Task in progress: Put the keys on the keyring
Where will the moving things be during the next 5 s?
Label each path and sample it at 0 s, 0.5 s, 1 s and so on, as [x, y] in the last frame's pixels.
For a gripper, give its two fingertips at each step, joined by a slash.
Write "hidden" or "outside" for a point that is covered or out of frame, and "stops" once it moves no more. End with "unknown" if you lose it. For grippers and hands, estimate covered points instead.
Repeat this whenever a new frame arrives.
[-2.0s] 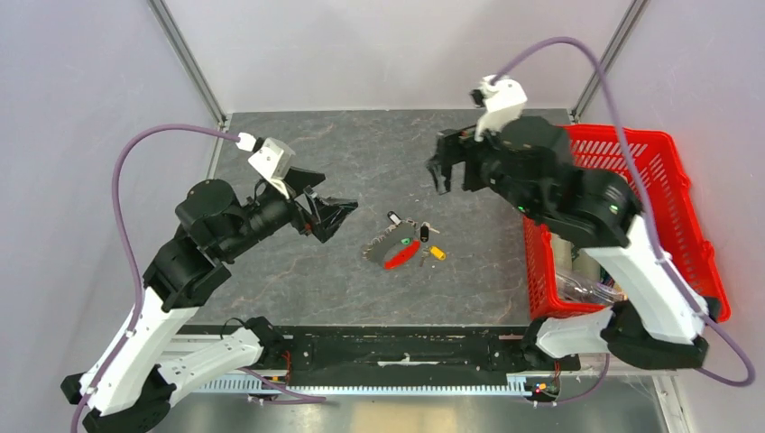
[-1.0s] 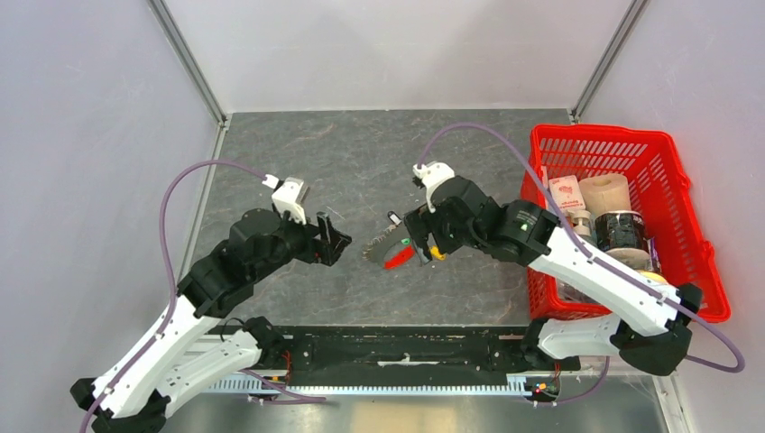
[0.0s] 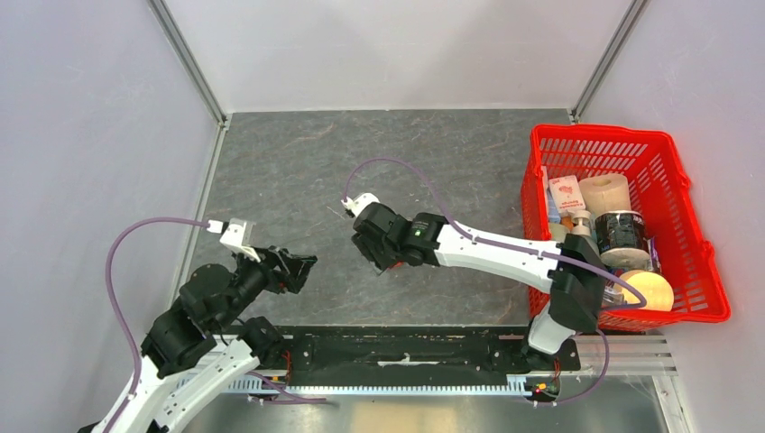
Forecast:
metal keyring holder with red handle: [392, 245] [392, 245] [392, 245] [392, 245] [392, 245] [392, 245] [392, 245] [391, 247] [378, 258] [367, 272] [378, 277]
robot's right gripper: [375, 260]/[391, 248] [378, 254]/[385, 249] [369, 255]/[377, 249] [365, 265]/[376, 257] [367, 265]/[376, 256] [366, 261]/[373, 254] [367, 257]/[370, 254] [369, 252]/[369, 252] [374, 241]/[374, 241] [383, 250]/[383, 250] [388, 251]/[388, 251]

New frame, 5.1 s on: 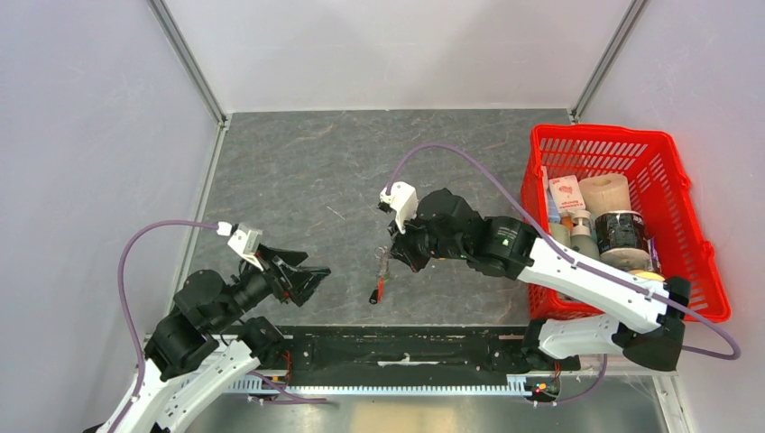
metal keyring holder with red handle: [381, 279] [374, 273] [379, 285] [383, 294] [380, 298] [370, 299] [363, 296] [366, 301] [364, 305] [345, 311] [360, 313]
robot's left gripper: [308, 253]/[329, 266] [329, 252]/[343, 271] [342, 248]/[350, 272] [349, 247]/[350, 275] [358, 250]/[355, 275] [360, 257]/[355, 275] [360, 265]/[355, 278] [357, 274]/[357, 274] [357, 279]/[357, 279] stops
robot's right gripper: [389, 253]/[389, 253] [389, 257]/[389, 257] [390, 268]/[390, 268] [391, 274]/[391, 274] [388, 276]/[388, 276] [382, 276]/[382, 276] [375, 274]/[375, 274] [371, 273]/[371, 273] [374, 277]/[374, 271] [383, 281]/[384, 265] [366, 287]/[367, 274]

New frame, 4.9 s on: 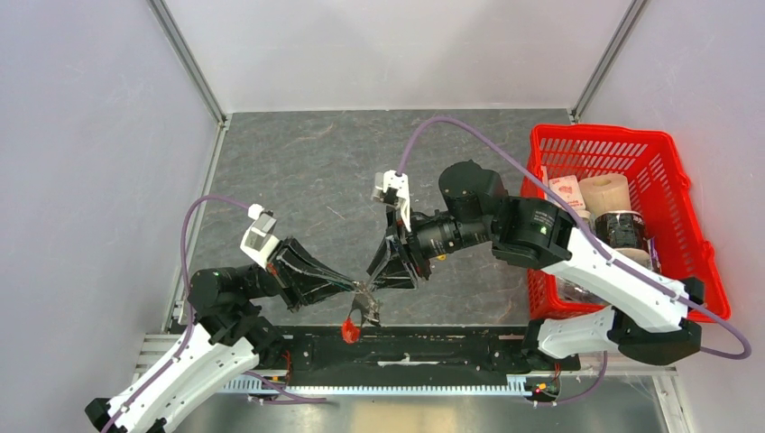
metal keyring holder with red handle: [360, 313] [365, 311] [355, 319] [347, 312] [341, 306] [344, 303] [348, 300] [354, 289] [338, 294] [332, 286] [327, 277]
robot's left gripper: [355, 281]/[355, 281] [356, 280]/[356, 280] [354, 282]/[354, 282] [348, 272]/[342, 289] [344, 267]/[339, 284] [342, 264]/[337, 281] [339, 262]/[335, 279] [321, 250]/[316, 267] [307, 232]/[301, 249] [306, 233]/[300, 247] [315, 232]/[311, 242]
robot's right gripper: [367, 286]/[368, 273] [359, 289]/[359, 281] [357, 288]/[357, 288] [358, 292]/[358, 292] [350, 280]/[350, 280] [340, 283]/[340, 283] [339, 275]/[339, 275] [354, 253]/[354, 253] [343, 253]/[343, 253] [342, 244]/[342, 244] [330, 242]/[330, 242]

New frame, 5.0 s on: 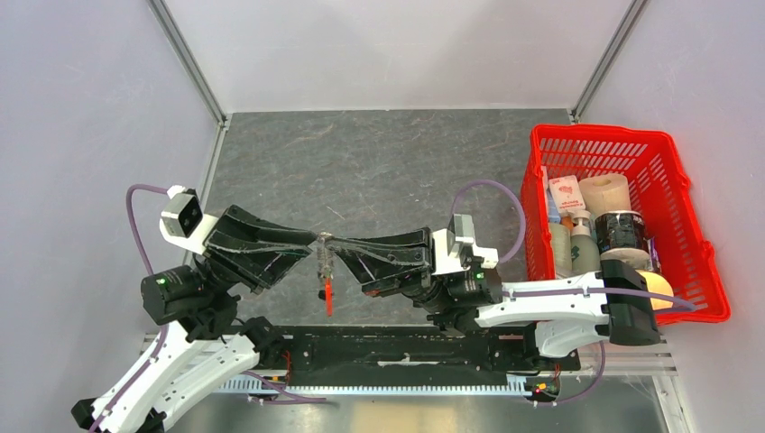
metal keyring holder with red handle: [326, 276] [331, 279] [330, 277] [330, 277] [330, 280] [327, 281] [323, 286] [325, 283] [324, 284] [332, 305] [345, 345]
robot's left gripper: [315, 232]/[310, 242] [310, 239]/[307, 245] [308, 240]/[306, 246] [305, 242]/[302, 249] [305, 242]/[302, 249] [305, 242]/[302, 249] [305, 242]/[302, 249] [305, 243]/[304, 246] [306, 242]/[306, 242] [307, 240]/[307, 240] [300, 244]/[300, 244]
robot's right gripper: [329, 242]/[329, 242] [325, 239]/[325, 239] [321, 242]/[321, 242] [320, 246]/[320, 246] [321, 247]/[321, 247] [320, 245]/[320, 245] [314, 247]/[314, 247] [314, 247]/[314, 247] [315, 248]/[315, 248] [319, 250]/[319, 247] [337, 250]/[338, 241]

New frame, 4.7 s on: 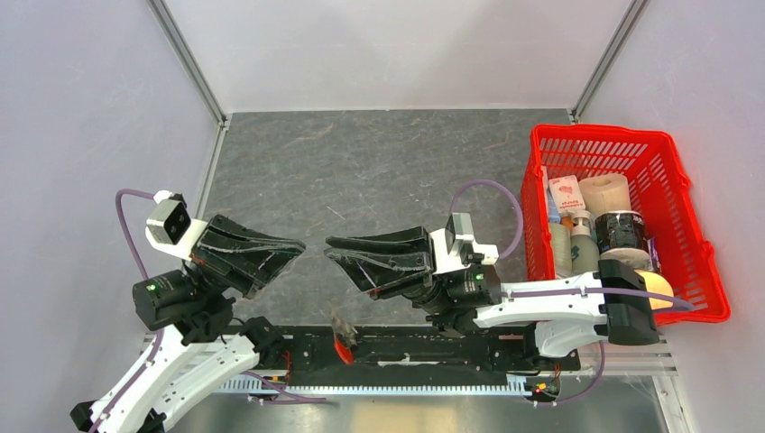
metal keyring holder with red handle: [342, 336] [348, 353] stops
robot's left gripper: [303, 241]/[303, 241] [276, 267]/[276, 267] [300, 264]/[300, 264] [280, 286]/[280, 286] [274, 285]/[275, 294] [279, 282]/[283, 292] [289, 279]/[293, 290] stops
robot's right gripper: [328, 250]/[329, 242] [370, 245]/[372, 235] [330, 254]/[336, 245] [342, 298]/[352, 285] [339, 341]/[348, 319] [352, 343]/[351, 316] [340, 343]/[335, 318] [327, 352]/[322, 329] [324, 362]/[318, 341] [324, 370]/[318, 351] [324, 371]/[318, 356]

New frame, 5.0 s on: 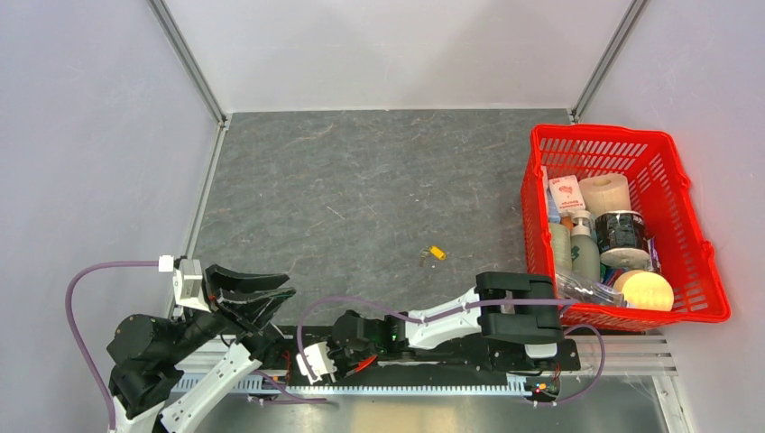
metal keyring holder with red handle: [347, 353] [345, 352] [346, 351] [348, 342] [338, 320] [367, 303] [366, 309] [355, 309] [349, 304] [339, 306] [337, 298]
robot's left gripper: [288, 274]/[294, 285] [288, 274]/[294, 285] [288, 274]/[294, 285] [277, 276]/[282, 288] [288, 271]/[292, 284] [306, 260]/[308, 275] [324, 258]/[321, 274] [328, 259]/[322, 276] [334, 263]/[326, 280] [337, 268]/[327, 285] [336, 274]/[326, 291]
robot's right gripper: [324, 372]/[319, 356] [319, 367]/[315, 357] [316, 360]/[316, 360] [316, 337]/[316, 337] [339, 298]/[339, 298] [356, 274]/[356, 274] [369, 279]/[369, 279] [356, 282]/[356, 282] [351, 273]/[351, 273] [342, 270]/[342, 270] [338, 264]/[338, 264]

